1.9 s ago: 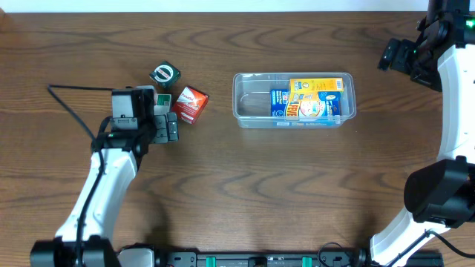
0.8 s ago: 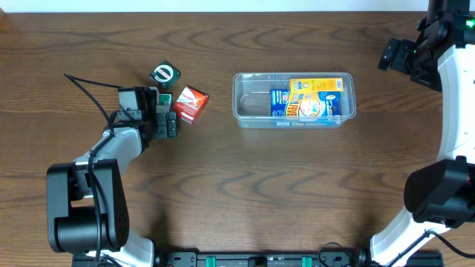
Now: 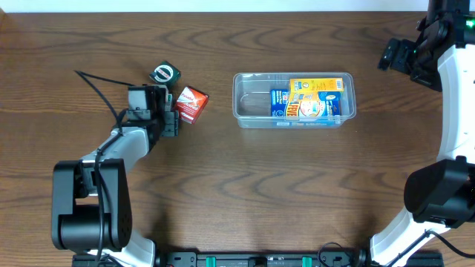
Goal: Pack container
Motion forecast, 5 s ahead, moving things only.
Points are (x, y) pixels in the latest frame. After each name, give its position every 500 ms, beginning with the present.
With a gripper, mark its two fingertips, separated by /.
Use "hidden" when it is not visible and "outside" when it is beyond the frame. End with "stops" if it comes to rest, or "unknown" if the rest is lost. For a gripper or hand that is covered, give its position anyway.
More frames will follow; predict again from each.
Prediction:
white and green box: (164, 113) (163, 104) (163, 94) (189, 91) (234, 83) (279, 85) (306, 91) (308, 97) (311, 95) (316, 87) (324, 94)
robot's left gripper: (153, 119)/(174, 120) (158, 118)/(174, 120) (152, 104)/(169, 105) (172, 97)/(190, 101) (223, 89)/(239, 100) (271, 85)/(285, 100) (296, 91)/(307, 104) (296, 95)/(306, 108) (303, 85)/(311, 99) (300, 85)/(308, 99) (312, 93)/(317, 108)

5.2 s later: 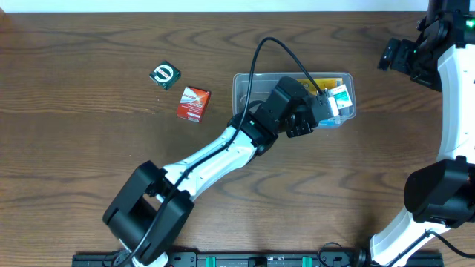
white and green box: (329, 100) (329, 101) (328, 100) (327, 102) (327, 102) (327, 97) (325, 97) hidden (315, 107) stops
robot's left gripper: (314, 97)/(318, 112) (316, 97)/(319, 111) (314, 96)/(317, 110) (314, 97)/(316, 110) (314, 96)/(316, 110) (315, 87)/(317, 100) (312, 92)/(313, 105) (313, 86)/(313, 110) (305, 70)/(311, 103) (213, 48)/(246, 72) (140, 71)/(177, 73)

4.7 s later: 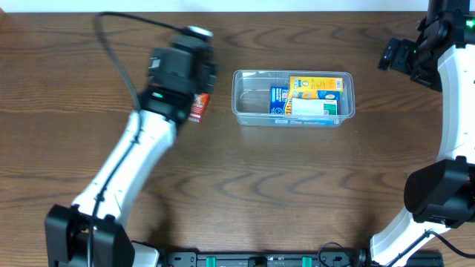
robot's left gripper: (162, 55)/(200, 66) (154, 84)/(188, 88) (166, 105)/(200, 107) (168, 97)/(203, 99) (154, 41)/(194, 45) (163, 64)/(196, 66) (168, 83)/(200, 84) (170, 96)/(201, 97) (187, 93)/(218, 100) (179, 93)/(210, 101) (183, 101)/(207, 107)

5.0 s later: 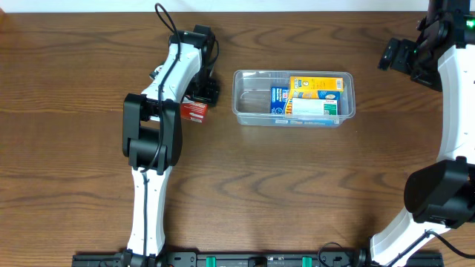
red medicine box: (194, 105) (194, 105) (199, 84) (226, 74) (257, 85) (256, 94) (255, 98) (255, 100) stops
robot's left gripper: (183, 101)/(207, 107) (186, 101)/(205, 107) (181, 83)/(203, 85) (218, 63)/(243, 63) (243, 72)/(268, 74) (243, 85)/(267, 88) (243, 89)/(266, 92) (241, 89)/(268, 92) (242, 86)/(270, 90) (195, 54)/(227, 51) (114, 40)/(150, 33)

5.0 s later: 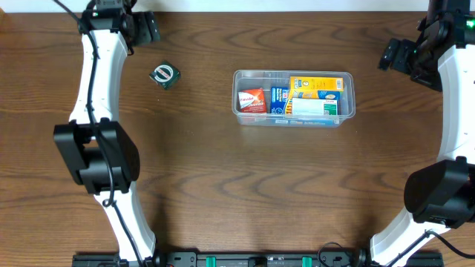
small dark green box with round white logo: (165, 74) (165, 74) (165, 74) (165, 74) (165, 75) (167, 75) (167, 76) (167, 75) (189, 61) (240, 79) (254, 91)
robot's left gripper: (114, 40)/(150, 33) (137, 56)/(169, 63) (145, 67)/(174, 75) (152, 70)/(181, 79) (155, 67)/(183, 79) (157, 71)/(183, 83) (161, 73)/(179, 81) (159, 75)/(179, 78) (178, 54)/(200, 55) (236, 75)/(259, 79) (245, 93)/(267, 95)

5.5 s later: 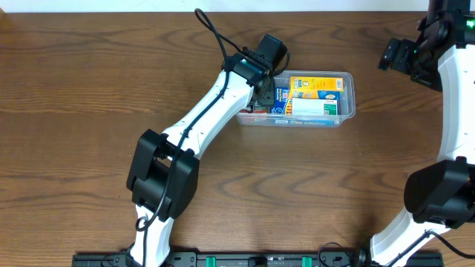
robot's left gripper: (241, 96)/(263, 97) (239, 94)/(263, 94) (238, 94)/(265, 94) (217, 88)/(254, 87) (202, 79)/(244, 79) (187, 94)/(229, 98) (153, 69)/(198, 63) (118, 109)/(156, 99) (124, 141)/(163, 138) (128, 152)/(165, 148) (125, 153)/(162, 148)

